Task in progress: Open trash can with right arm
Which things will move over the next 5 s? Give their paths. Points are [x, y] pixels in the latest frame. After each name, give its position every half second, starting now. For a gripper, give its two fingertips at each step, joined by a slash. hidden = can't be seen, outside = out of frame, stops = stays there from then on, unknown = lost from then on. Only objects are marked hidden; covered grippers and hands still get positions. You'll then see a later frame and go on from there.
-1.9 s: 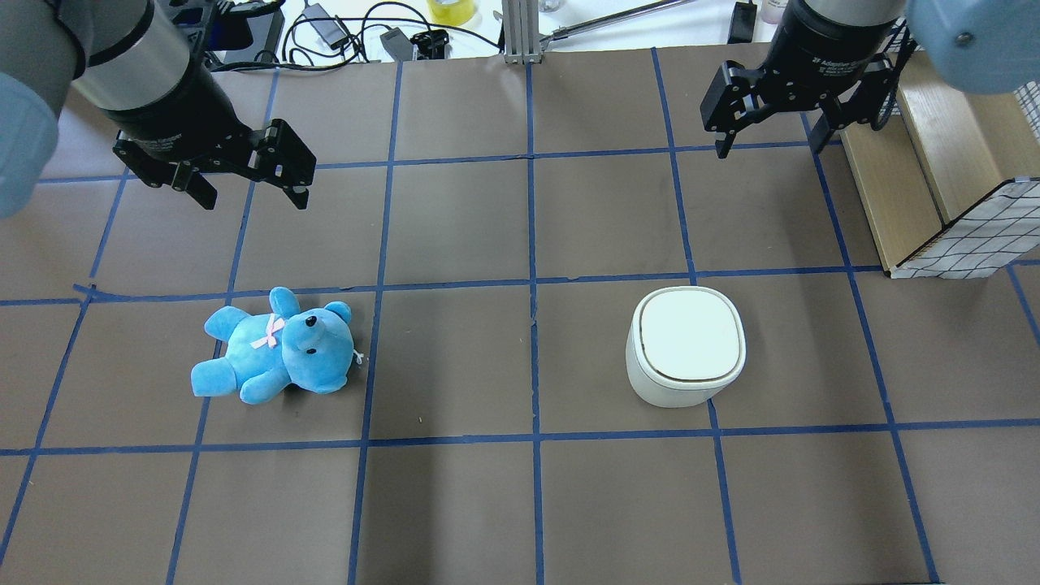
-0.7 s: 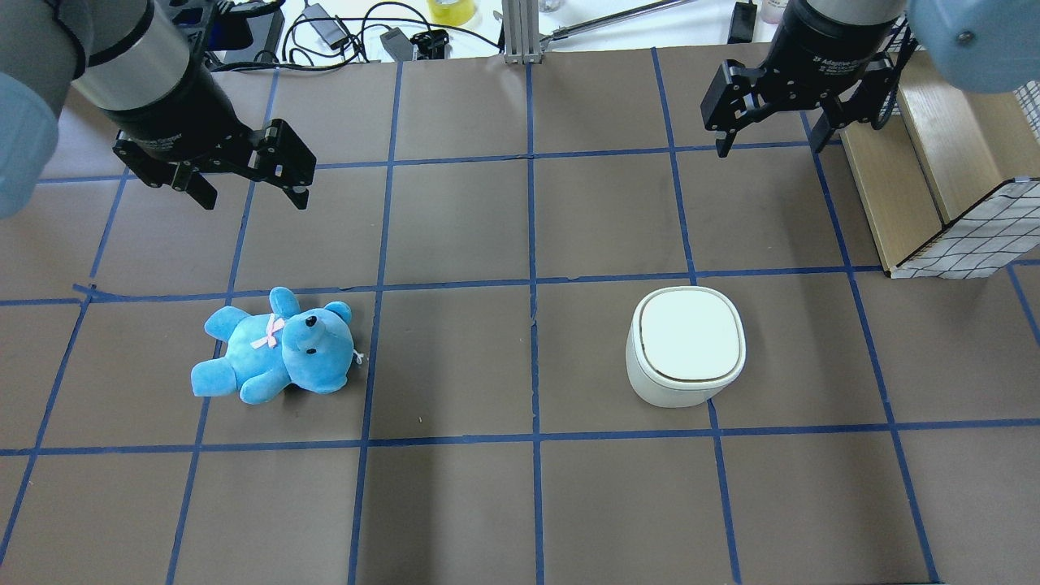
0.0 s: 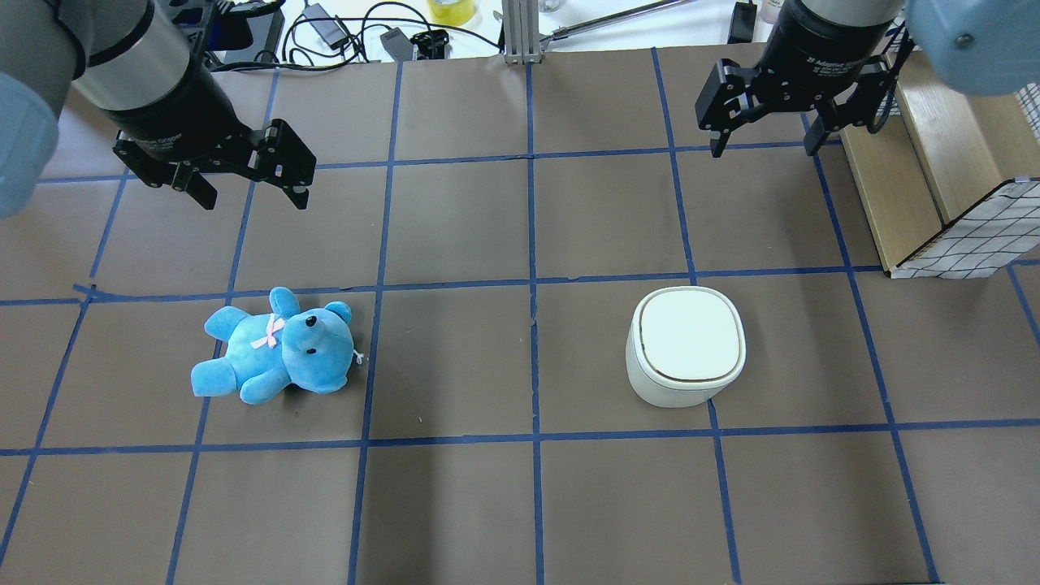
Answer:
right gripper: [715, 156]/[809, 153] [677, 169]/[771, 173] [667, 213]/[756, 213] [672, 244]/[742, 242] [687, 261]/[725, 260] [701, 278]/[709, 278] [712, 299]/[720, 299] [724, 320]/[732, 320] [729, 337]/[737, 337] [715, 343]/[723, 343] [702, 348]/[710, 348]

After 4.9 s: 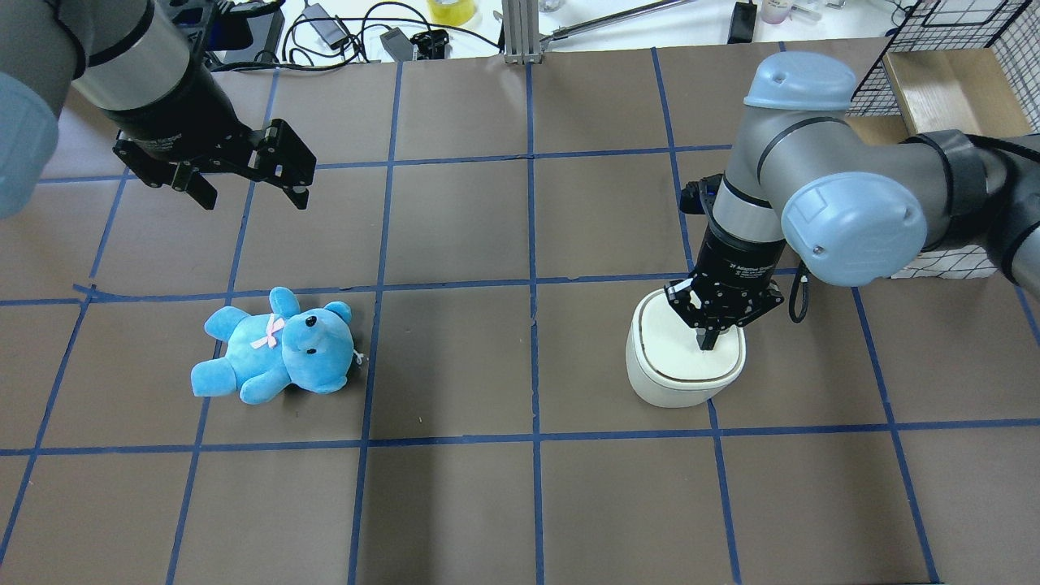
right gripper: [702, 348]/[710, 348] [704, 351]/[712, 351] [708, 345]/[716, 345] [721, 310]/[731, 310] [745, 238]/[763, 238] [734, 176]/[794, 172] [728, 135]/[815, 128] [733, 140]/[826, 132] [743, 157]/[837, 149] [747, 164]/[844, 155] [742, 158]/[839, 149]

